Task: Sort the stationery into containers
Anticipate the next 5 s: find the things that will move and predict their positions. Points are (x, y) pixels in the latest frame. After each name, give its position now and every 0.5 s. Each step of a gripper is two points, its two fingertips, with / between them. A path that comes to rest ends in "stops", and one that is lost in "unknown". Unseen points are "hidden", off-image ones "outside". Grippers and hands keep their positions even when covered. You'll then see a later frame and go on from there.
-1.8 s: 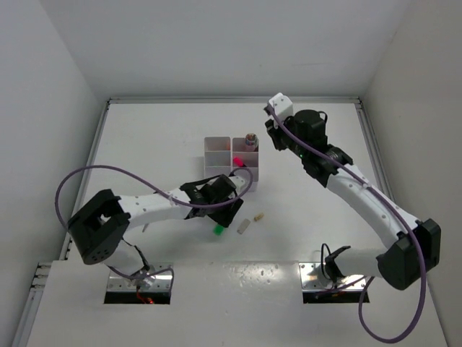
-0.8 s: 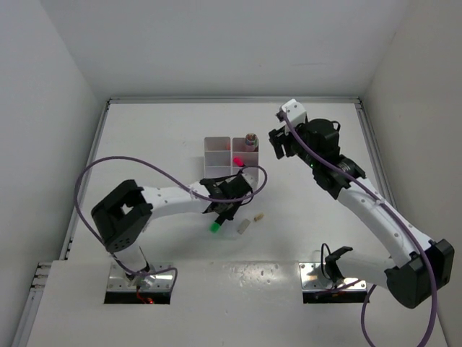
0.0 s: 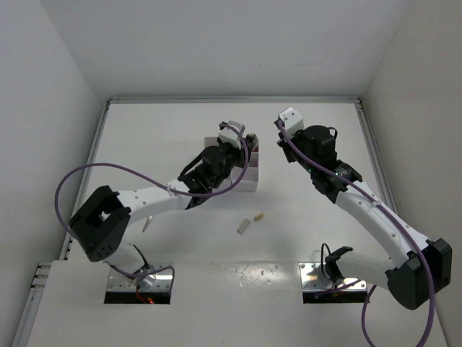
robot's left gripper: (247, 140)/(253, 142) (249, 134)/(255, 136) (242, 138)/(247, 140) (240, 146)/(248, 149) (233, 134)/(248, 141) (185, 121)/(209, 122) (162, 166)/(169, 166) (180, 171)/(182, 171) (204, 194)/(215, 198) (211, 201)/(221, 203) (222, 208)/(226, 209)
robot's right gripper: (282, 139)/(283, 138) (282, 141)/(282, 140) (282, 140)/(282, 139) (282, 140)/(282, 139) (271, 151)/(285, 138) (273, 222)/(266, 207) (264, 224)/(259, 215) (260, 218)/(257, 212) (256, 197)/(255, 195) (253, 176)/(253, 173) (252, 170)/(252, 170)

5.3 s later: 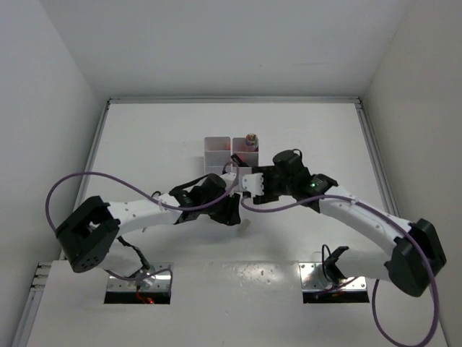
robot's left gripper: (231, 217)/(240, 221) (241, 216)/(252, 223) (244, 216)/(244, 216) (236, 197)/(241, 199) (229, 220)/(246, 217) (240, 226)/(254, 219) (240, 230)/(253, 223) (242, 234)/(249, 230) (242, 228)/(243, 227) (231, 195)/(233, 194) (248, 169)/(249, 168)
robot's right gripper: (258, 191)/(257, 175) (270, 205)/(269, 188) (271, 203)/(271, 186) (271, 199)/(272, 182) (273, 201)/(274, 184) (279, 210)/(278, 193) (280, 213)/(279, 196) (280, 212)/(279, 195) (277, 211)/(277, 193) (269, 190)/(269, 182) (278, 200)/(280, 186)

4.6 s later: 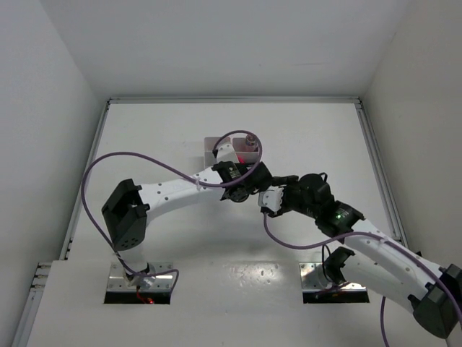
black-handled scissors: hidden hidden hidden hidden hidden (154, 209) (154, 209) (154, 209) (154, 209) (154, 209) (172, 185)
robot's left gripper: (235, 187)/(236, 186) (247, 167)/(248, 167) (247, 170)/(249, 169) (245, 173)/(249, 170) (243, 172)/(249, 168) (210, 159)/(228, 155) (165, 178)/(168, 177) (166, 198)/(178, 194) (164, 197)/(175, 194) (166, 199)/(172, 198) (173, 194)/(173, 194)
robot's right gripper: (270, 196)/(273, 178) (278, 200)/(280, 186) (279, 200)/(281, 185) (279, 200)/(281, 185) (279, 201)/(281, 186) (277, 212)/(280, 187) (262, 208)/(261, 188) (264, 213)/(263, 192) stops

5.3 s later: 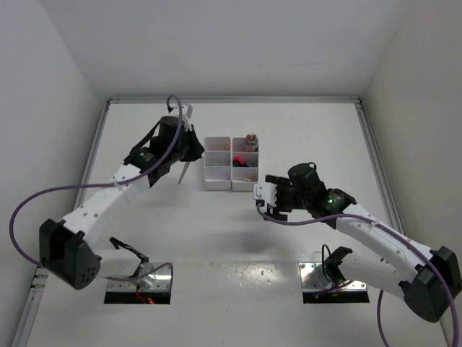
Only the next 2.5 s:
black-handled scissors: (188, 162) (206, 158) (216, 159) (225, 159) (229, 160) (231, 160)
robot's left gripper: (202, 148)/(202, 148) (218, 160)/(218, 160) (225, 148)/(225, 148) (227, 155)/(230, 155) (222, 153)/(235, 154) (178, 149)/(205, 151)
robot's right gripper: (265, 211)/(266, 188) (268, 191)/(268, 190) (268, 190)/(269, 189) (269, 192)/(269, 189) (267, 203)/(274, 176) (262, 178)/(281, 156)

